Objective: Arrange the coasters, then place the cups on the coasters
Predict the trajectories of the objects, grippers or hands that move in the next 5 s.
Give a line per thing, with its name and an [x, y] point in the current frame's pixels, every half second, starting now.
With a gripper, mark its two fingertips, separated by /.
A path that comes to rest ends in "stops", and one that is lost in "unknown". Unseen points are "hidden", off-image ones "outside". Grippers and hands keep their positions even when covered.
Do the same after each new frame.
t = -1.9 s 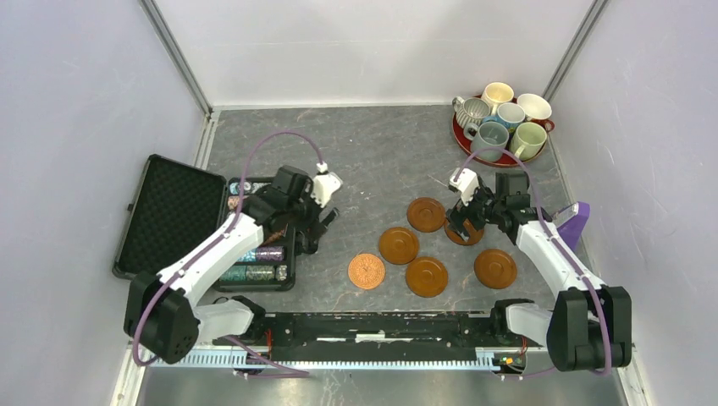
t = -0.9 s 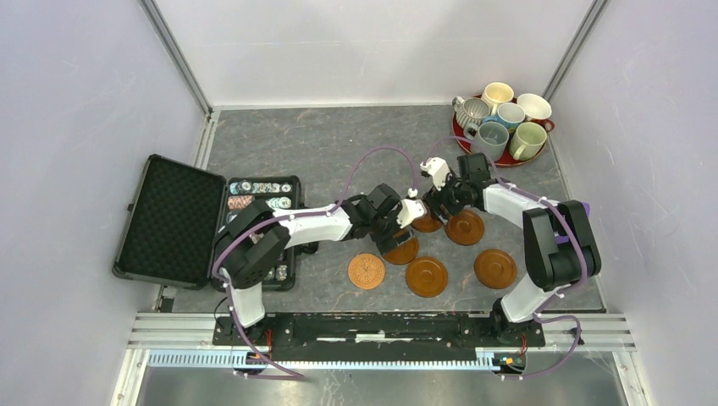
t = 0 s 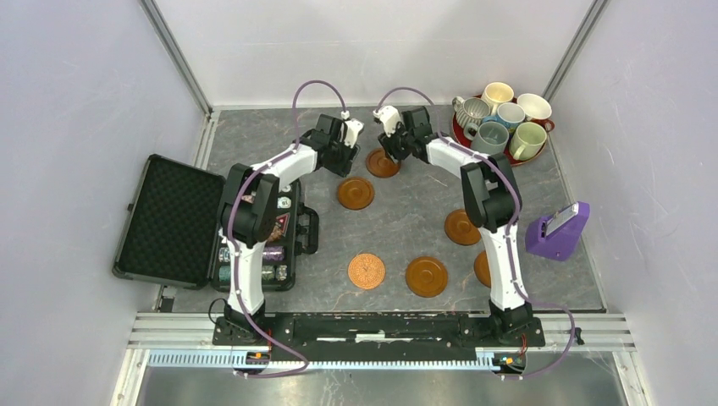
light orange woven coaster: [366, 270] [366, 270] [366, 270] [375, 267] [410, 230] [413, 209] stops
brown wooden coaster: [426, 276] [426, 276] [426, 276] [426, 276] [426, 276] [426, 276] [426, 276] [426, 276] [426, 277] [404, 271] [383, 260]
brown wooden coaster: [464, 227] [464, 227] [464, 227] [464, 227] [464, 227] [464, 227] [464, 227] [464, 227] [464, 227] [458, 213] [451, 183]
robot's left gripper: [339, 165]/[351, 172] [333, 163]/[355, 179] [353, 232]/[364, 257] [370, 240]/[376, 260] [409, 203]/[416, 220] [396, 180]/[406, 198] [373, 181]/[388, 204] [410, 235]/[418, 264] [417, 247]/[424, 273] [396, 251]/[400, 270] [371, 237]/[377, 254]
robot's right gripper: [388, 155]/[395, 148] [394, 159]/[410, 143] [437, 195]/[454, 176] [457, 211]/[474, 194] [456, 198]/[473, 183] [452, 187]/[469, 173] [450, 196]/[465, 179] [466, 222]/[480, 207] [468, 226]/[480, 213] [460, 211]/[467, 202] [453, 171]/[461, 163]

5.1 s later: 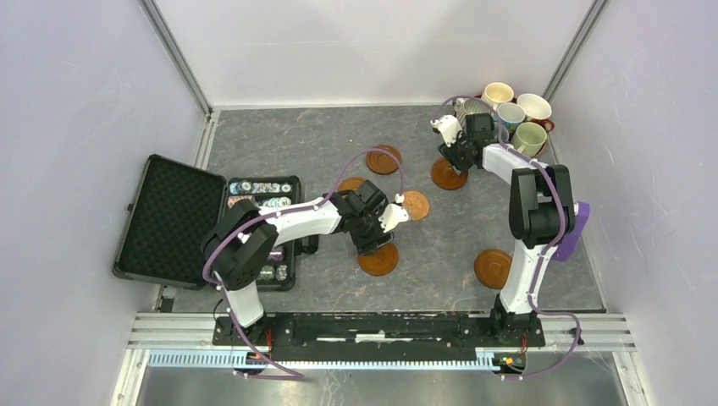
brown wooden coaster: [495, 268] [495, 268] [495, 268] [495, 268] [491, 265] [481, 254] [474, 242] stops
robot's left gripper: [367, 235]/[374, 252] [363, 231]/[372, 254] [356, 218]/[367, 242] [358, 227]/[369, 251] [369, 239]/[376, 262] [375, 240]/[381, 261] [383, 240]/[389, 259] [388, 239]/[396, 262] [365, 192]/[380, 214] [366, 170]/[383, 189] [362, 171]/[379, 185]
robot's right gripper: [452, 166]/[461, 159] [449, 157]/[464, 143] [478, 224]/[489, 206] [489, 260]/[494, 237] [491, 268]/[496, 250] [474, 247]/[479, 233] [468, 233]/[473, 219] [467, 233]/[473, 218] [459, 203]/[468, 185] [455, 193]/[466, 178] [455, 193]/[466, 177]

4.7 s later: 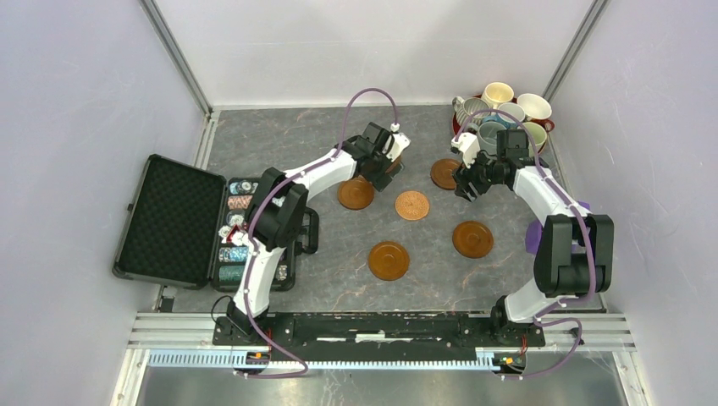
brown wooden coaster: [356, 193] [354, 196] [350, 203] stops
robot's left gripper: [366, 167]/[384, 184] [362, 174]/[377, 187] [359, 186]/[372, 197] [354, 187]/[373, 201] [351, 170]/[372, 188] [348, 179]/[369, 196] stops
robot's right gripper: [455, 192]/[466, 177] [455, 193]/[466, 178] [455, 193]/[466, 178] [456, 192]/[468, 177] [478, 166]/[489, 154] [485, 170]/[492, 159] [498, 178]/[503, 169] [505, 175]/[509, 169] [503, 169]/[508, 160] [502, 169]/[505, 162] [506, 169]/[506, 169]

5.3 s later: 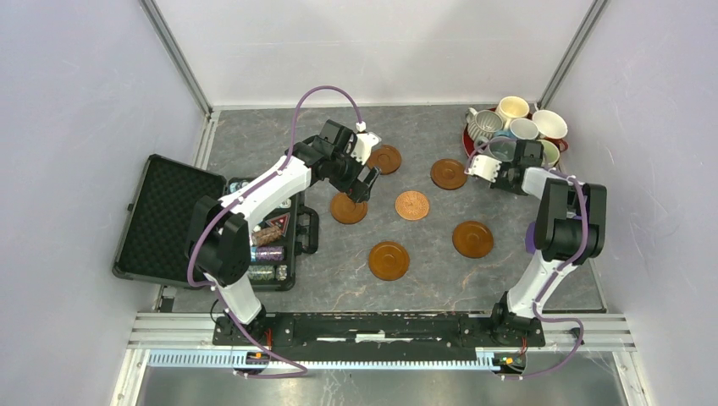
round red tray: [512, 146] [521, 164] [530, 176] [532, 181] stops
large grey-green mug: [500, 154] [508, 171] [515, 183] [515, 187] stops
ribbed grey cup: [485, 124] [494, 140] [502, 151] [503, 154] [503, 154] [503, 154] [503, 154] hidden hidden hidden hidden
pale yellow mug: [512, 111] [524, 128] [533, 139] [535, 143] [535, 144] [535, 144] [535, 144] hidden hidden hidden [535, 144]
light blue mug: [521, 133] [531, 151] [540, 164] [541, 169] [540, 169] hidden [540, 169] [540, 169] [540, 169] hidden hidden
red cup with white inside: [549, 128] [560, 146] [569, 159] stops
light green mug: [541, 156] [551, 176] [560, 190] [561, 194] [560, 195] [560, 195] [560, 195] hidden [560, 195] stops
robot's left gripper: [348, 181]/[369, 198] [347, 180]/[368, 197] [348, 179]/[369, 196] [347, 180]/[368, 198] [336, 171]/[359, 190] [322, 180]/[344, 202] [329, 197]/[347, 213] [322, 191]/[341, 205] [321, 190]/[341, 204] [323, 184]/[343, 197] [315, 170]/[336, 181]
robot's right gripper: [512, 183]/[512, 183] [519, 204]/[519, 204] [526, 219]/[526, 219] [516, 227]/[527, 207] [509, 184]/[533, 162] [509, 172]/[532, 154] [493, 163]/[506, 149] [492, 180]/[502, 169] [492, 182]/[501, 171] [493, 186]/[497, 178] [493, 187]/[496, 180]

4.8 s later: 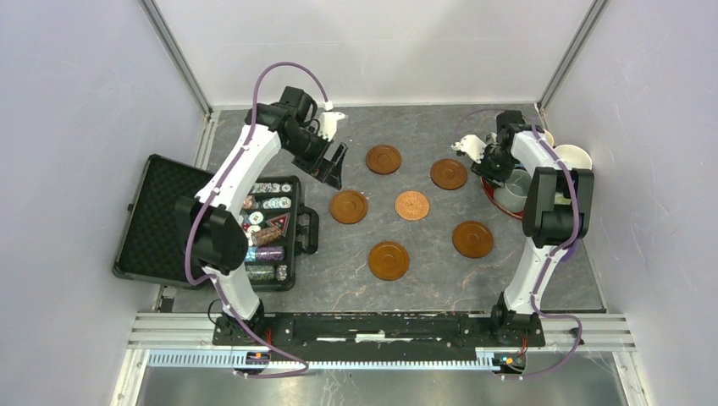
large grey-green mug: [515, 191] [516, 192] [514, 189] [496, 174] [490, 197] [488, 224] [485, 231] [483, 234] stops
robot's left gripper: [320, 174]/[340, 187] [314, 169]/[335, 180] [313, 164]/[334, 175] [306, 160]/[327, 168] [298, 160]/[320, 165] [297, 163]/[319, 168] [297, 165]/[319, 169] [294, 168]/[317, 171] stops
robot's right gripper: [493, 187]/[497, 179] [494, 191]/[495, 187] [496, 184]/[498, 179] [483, 170]/[484, 166] [452, 188]/[452, 183] [464, 226]/[466, 222] [462, 224]/[464, 219] [457, 230]/[460, 225] [457, 228]/[459, 224] [454, 228]/[456, 223] [456, 235]/[458, 230]

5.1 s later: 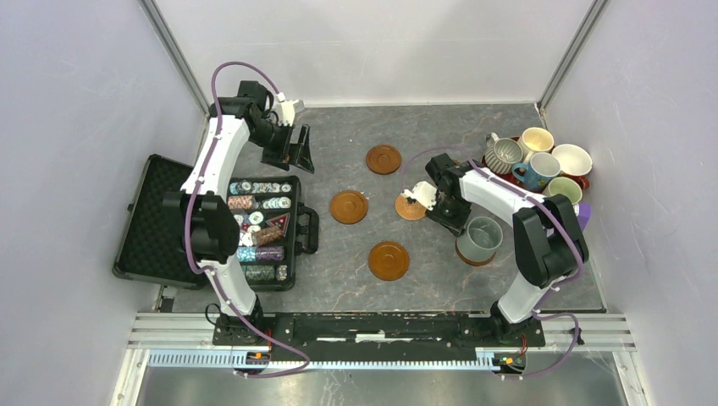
robot's right gripper: [456, 234]/[458, 229] [457, 233]/[459, 229] [459, 238]/[461, 233] [447, 222]/[456, 202] [457, 174]/[469, 154] [468, 156]/[483, 138] [486, 142]/[504, 125] [489, 146]/[497, 136] [487, 153]/[494, 144] [485, 163]/[490, 154] [487, 163]/[488, 159]

